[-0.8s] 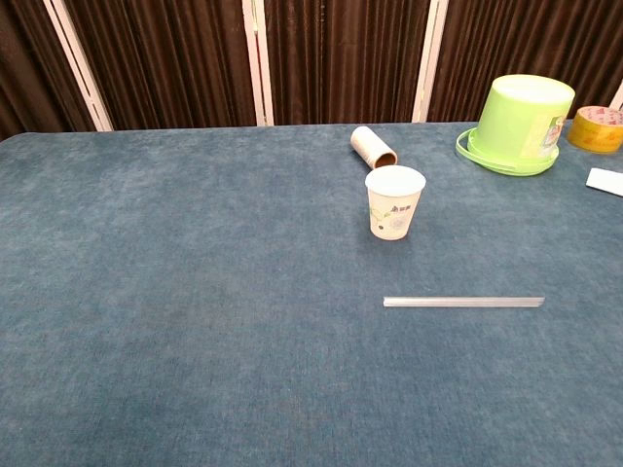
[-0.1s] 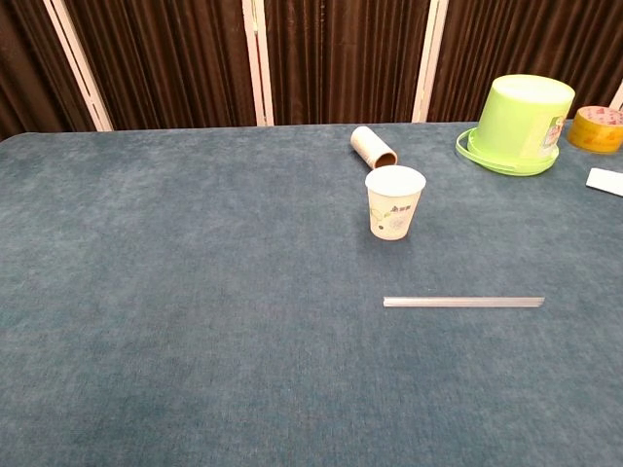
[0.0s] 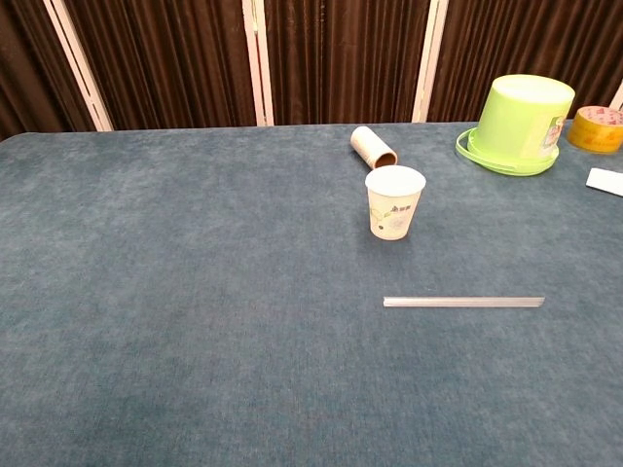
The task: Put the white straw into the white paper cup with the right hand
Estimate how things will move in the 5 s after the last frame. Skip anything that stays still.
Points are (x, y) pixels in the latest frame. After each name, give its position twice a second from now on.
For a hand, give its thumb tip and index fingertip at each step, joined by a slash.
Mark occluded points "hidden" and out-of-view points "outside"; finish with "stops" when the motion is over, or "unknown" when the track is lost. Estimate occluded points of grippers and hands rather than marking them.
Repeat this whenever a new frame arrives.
white straw: (463, 302) (463, 302) (463, 302) (463, 302) (463, 301) (462, 300) (460, 301) (450, 269) (443, 177) (427, 115) (400, 91)
right robot hand: outside outside (546, 296)/(535, 256) (510, 300)/(504, 265) (465, 303)/(465, 277) (447, 304)/(449, 287) (442, 306)/(446, 295) (433, 273)/(438, 260) (431, 173)/(436, 165) (419, 106)/(423, 103) (395, 81)/(399, 78)

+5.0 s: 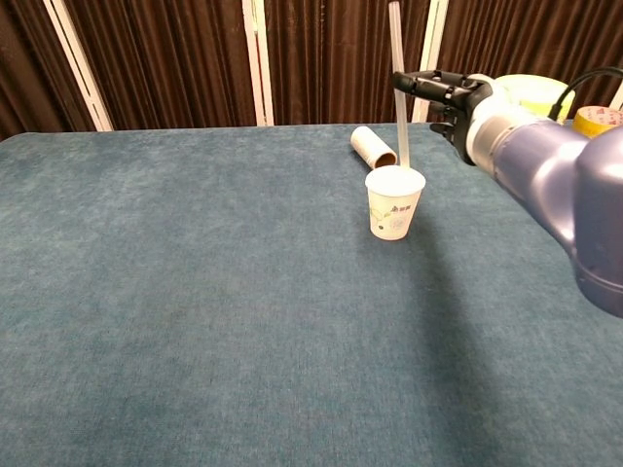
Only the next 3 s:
white straw: (400, 91) (395, 98) (395, 107) (393, 110) (386, 143) (383, 166) (384, 166)
right robot hand: (395, 81)/(399, 78) (389, 85)/(394, 83) (388, 93)/(392, 90) (385, 96)/(390, 93) (385, 97)/(391, 93) (396, 86)/(403, 82) (406, 75)/(414, 70)

